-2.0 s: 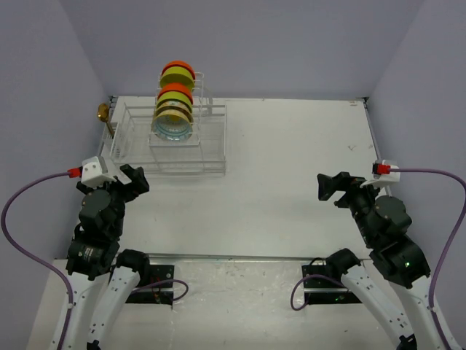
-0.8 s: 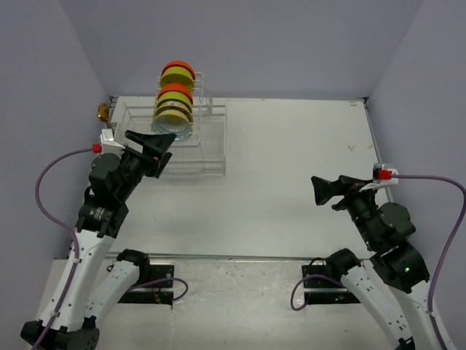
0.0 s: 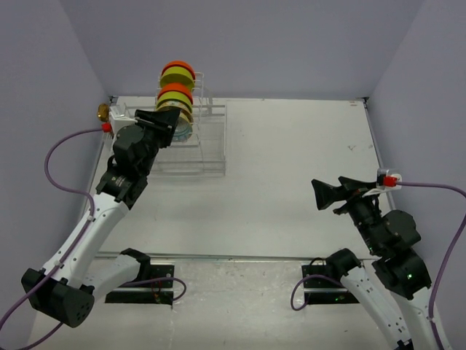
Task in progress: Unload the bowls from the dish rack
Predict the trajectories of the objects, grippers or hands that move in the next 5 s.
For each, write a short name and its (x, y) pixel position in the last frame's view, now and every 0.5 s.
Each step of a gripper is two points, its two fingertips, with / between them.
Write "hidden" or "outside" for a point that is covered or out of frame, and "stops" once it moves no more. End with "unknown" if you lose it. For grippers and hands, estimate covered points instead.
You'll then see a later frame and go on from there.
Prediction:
yellow bowl with blue pattern: (173, 125) (173, 125) (173, 125) (172, 124) (170, 121) (167, 120) (161, 122) (155, 124) (183, 145) (238, 186) (269, 191)
robot's left gripper: (176, 118)/(178, 110) (171, 116)/(172, 110) (172, 114)/(173, 111) (170, 113)/(172, 109) (173, 113)/(173, 113) (169, 113)/(169, 113) (165, 115)/(165, 115) (162, 120)/(162, 120) (171, 140)/(171, 140) (240, 198)/(240, 198) (271, 206)/(271, 206)
robot's right gripper: (314, 179)/(339, 176) (313, 181)/(338, 177) (314, 182)/(339, 177) (314, 182)/(339, 178) (314, 182)/(339, 178) (314, 182)/(338, 178) (314, 182)/(338, 178) (311, 182)/(335, 178) (303, 181)/(327, 176) (306, 164)/(333, 165) (281, 178)/(307, 176)

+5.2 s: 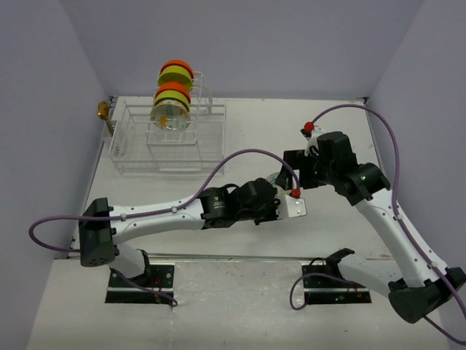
yellow bowl with blue pattern: (276, 189) (276, 182) (275, 165) (276, 145) (272, 127) stops
robot's left gripper: (276, 207)/(276, 207) (277, 201)/(277, 201) (273, 180)/(279, 208) (230, 156)/(256, 175) (164, 142)/(198, 141) (183, 137)/(214, 135) (161, 133)/(180, 116) (174, 130)/(185, 107) (164, 112)/(168, 96) (166, 109)/(168, 101) (165, 104)/(166, 100)
robot's right gripper: (277, 181)/(300, 178) (289, 183)/(293, 183) (290, 180)/(290, 180) (289, 147)/(290, 147) (285, 130)/(286, 131) (283, 124)/(301, 137) (293, 159)/(306, 162) (310, 168)/(330, 168) stops

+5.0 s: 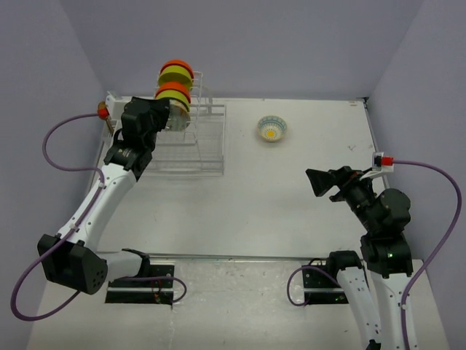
white bowl with orange flowers: (170, 115) (169, 113) (167, 111) (163, 110) (156, 109) (153, 109) (230, 134) (253, 166) (263, 177) (266, 176) (271, 150)
robot's left gripper: (165, 104)/(166, 100) (171, 101)/(171, 100) (170, 104)/(170, 104) (163, 103)/(163, 103) (156, 105)/(156, 105) (160, 109)/(160, 109) (240, 144)/(240, 144) (255, 178)/(255, 178) (266, 192)/(266, 192) (272, 193)/(272, 193) (234, 156)/(255, 179)
robot's right gripper: (309, 169)/(329, 170) (307, 170)/(327, 169) (307, 169)/(327, 169) (307, 169)/(327, 169) (307, 170)/(327, 169) (305, 170)/(324, 169) (310, 149)/(330, 149) (281, 155)/(302, 159) (268, 167)/(288, 167) (272, 177)/(273, 177) (287, 154)/(288, 154)

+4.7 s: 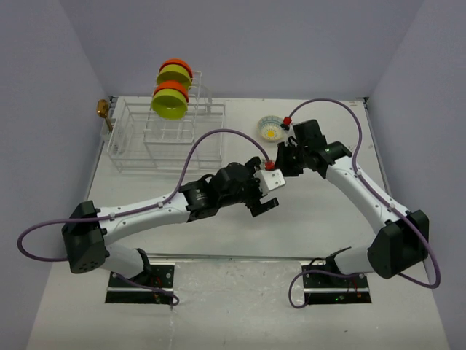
white bowl with orange flowers: (267, 175) (275, 130) (274, 122) (273, 118) (271, 116) (269, 118) (269, 120) (270, 123) (270, 125) stops
robot's left gripper: (262, 175)/(273, 201) (193, 148)/(222, 164) (152, 174)/(181, 182) (124, 172)/(154, 172) (123, 171)/(152, 170) (126, 171)/(156, 170) (131, 171)/(162, 171) stops
robot's right gripper: (273, 174)/(274, 174) (286, 134)/(287, 134) (284, 113)/(285, 113) (284, 121)/(284, 121) (279, 120)/(280, 120) (279, 120)/(280, 121) (278, 121)/(280, 122) (279, 123)/(281, 123) (279, 124)/(282, 125) (276, 125)/(284, 127) (285, 124)/(294, 127)

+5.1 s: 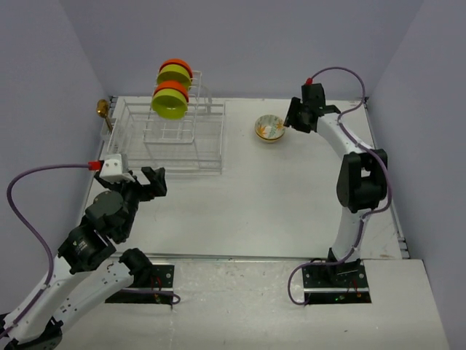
lime green bowl: (170, 104) (170, 104) (170, 104) (170, 104) (170, 104) (169, 104) (166, 105) (161, 106) (170, 112) (214, 139) (258, 167)
robot's left gripper: (133, 170)/(163, 167) (149, 148)/(169, 130) (154, 110)/(164, 83) (163, 109)/(167, 88) (169, 99)/(170, 93) (172, 96)/(172, 96) (165, 93)/(165, 93) (159, 93)/(159, 93) (180, 109)/(180, 109) (260, 159)/(260, 159) (267, 192)/(267, 192)
robot's right gripper: (286, 125)/(297, 128) (285, 130)/(299, 141) (291, 143)/(303, 151) (295, 144)/(307, 154) (297, 145)/(308, 154) (299, 145)/(311, 154) (299, 145)/(312, 154) (300, 145)/(312, 154) (297, 145)/(308, 152) (293, 136)/(310, 135) (279, 158)/(302, 159)

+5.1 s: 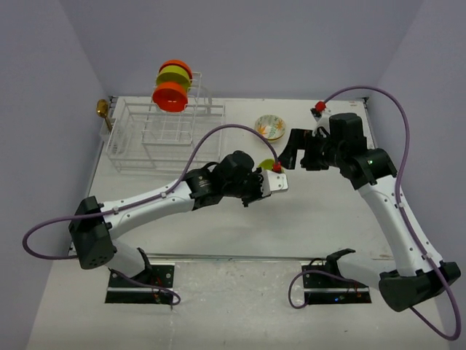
lime green bowl: (267, 173) (275, 175) (273, 169) (272, 158) (293, 147) (306, 143) stops
robot's left gripper: (268, 194)/(268, 194) (270, 196)/(270, 196) (266, 169)/(272, 196) (167, 112)/(201, 120) (143, 120)/(175, 118) (146, 125)/(175, 123) (156, 125)/(184, 122) (170, 115)/(193, 101) (163, 102)/(174, 81) (171, 98)/(177, 82) (164, 92)/(168, 81)
robot's right gripper: (278, 161)/(301, 161) (278, 175)/(284, 174) (278, 172)/(279, 172) (280, 162)/(281, 163) (307, 154)/(308, 155) (316, 150)/(317, 151) (314, 148)/(325, 155) (330, 131)/(349, 141) (309, 152)/(327, 159) (317, 152)/(337, 158) (320, 152)/(340, 158)

